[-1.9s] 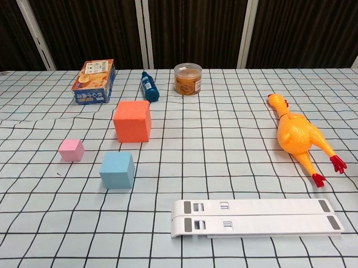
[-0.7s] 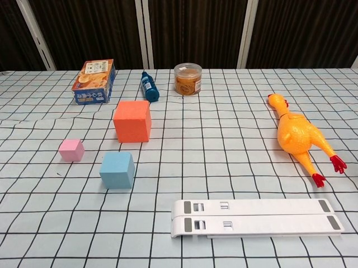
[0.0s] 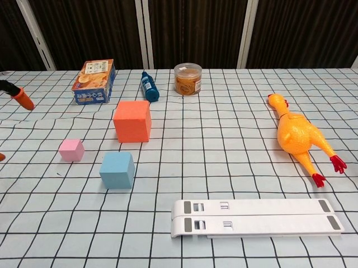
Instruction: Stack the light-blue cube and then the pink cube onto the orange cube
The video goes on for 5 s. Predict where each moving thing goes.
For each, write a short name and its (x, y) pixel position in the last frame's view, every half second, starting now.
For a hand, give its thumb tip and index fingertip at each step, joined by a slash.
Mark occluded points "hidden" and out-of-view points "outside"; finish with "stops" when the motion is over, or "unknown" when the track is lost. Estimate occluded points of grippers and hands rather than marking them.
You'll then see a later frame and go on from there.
light-blue cube: (117, 170) (117, 170) (117, 170) (117, 170) (117, 170) (117, 170) (117, 170) (116, 145) (115, 114) (118, 96) (126, 96)
robot hand with orange fingertips: (4, 157)/(32, 109) (80, 176)/(99, 133) (106, 177)/(117, 140) (107, 175)/(116, 143) (108, 178)/(117, 147) (109, 179)/(117, 151) (110, 178)/(116, 152) (108, 152)/(114, 127) (108, 119)/(113, 96) (112, 100)/(115, 78) (121, 100)/(124, 80)

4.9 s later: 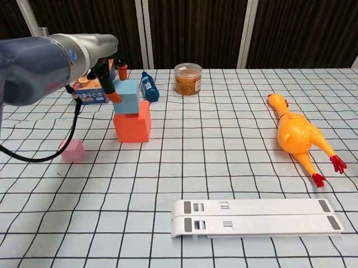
robot hand with orange fingertips: (120, 100)/(123, 80) (123, 99)/(125, 79) (123, 100)/(126, 80) (123, 101)/(126, 81) (121, 101)/(126, 79) (119, 94)/(126, 70) (44, 109)/(58, 83) (34, 153)/(46, 129) (51, 159)/(62, 137) (47, 155)/(58, 132) (56, 155)/(65, 134)

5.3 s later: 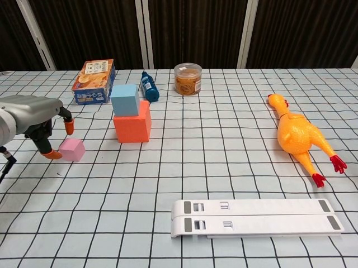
pink cube: (72, 150) (72, 150) (72, 150) (72, 150) (71, 151) (72, 150) (72, 129) (73, 85) (87, 69) (105, 72) (113, 74)
robot hand with orange fingertips: (62, 156)/(70, 135) (66, 156)/(75, 137) (68, 154)/(76, 138) (69, 154)/(77, 139) (69, 155)/(76, 140) (69, 153)/(76, 139) (70, 131)/(76, 117) (69, 87)/(75, 72) (87, 70)/(88, 56) (106, 73)/(106, 60) (114, 76)/(114, 63)

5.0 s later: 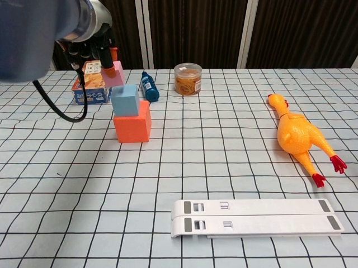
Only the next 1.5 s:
pink cube: (113, 74) (119, 80) (122, 82) (122, 82)
robot hand with orange fingertips: (114, 76)/(114, 63) (121, 82)/(121, 69) (122, 78)/(123, 64) (120, 68)/(122, 53)

